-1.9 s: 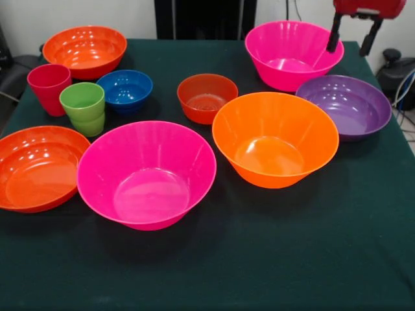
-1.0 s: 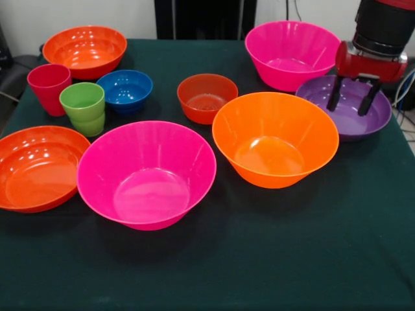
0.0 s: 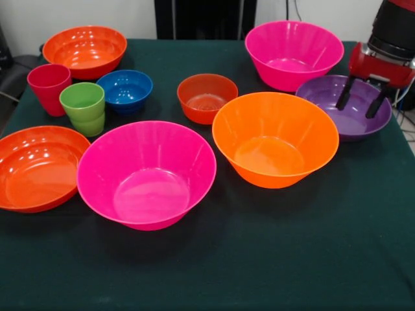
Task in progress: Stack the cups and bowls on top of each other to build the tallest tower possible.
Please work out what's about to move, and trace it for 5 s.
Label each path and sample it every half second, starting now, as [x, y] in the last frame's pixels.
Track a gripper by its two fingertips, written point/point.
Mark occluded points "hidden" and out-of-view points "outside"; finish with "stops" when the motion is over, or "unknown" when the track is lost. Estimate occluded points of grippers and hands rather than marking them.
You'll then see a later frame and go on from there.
purple shallow bowl: [344, 108] [344, 108] [344, 108] [344, 108] [344, 108] [344, 108] [347, 106] [354, 104] [360, 105] [358, 106] [356, 112]
robot gripper: [339, 108]/[370, 117] [335, 113]/[362, 123] [337, 115]/[364, 125] [334, 115]/[362, 126] [345, 109]/[375, 120] [355, 105]/[387, 116] [358, 113]/[389, 123] [361, 121]/[392, 132] [361, 127]/[391, 139] [363, 124]/[394, 135] [371, 116]/[403, 127]

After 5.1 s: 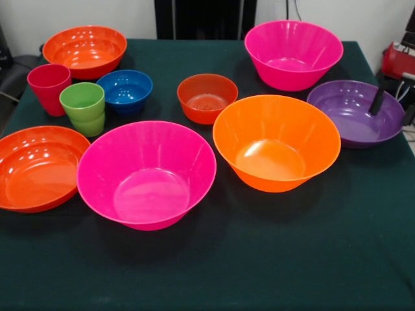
robot gripper: [373, 114]/[405, 125] [379, 110]/[412, 122] [369, 115]/[402, 126] [361, 119]/[392, 130] [362, 118]/[394, 129] [368, 117]/[400, 127] [368, 119]/[401, 129] [369, 124]/[400, 135] [369, 124]/[400, 135] [372, 123]/[403, 134] [380, 118]/[412, 130]

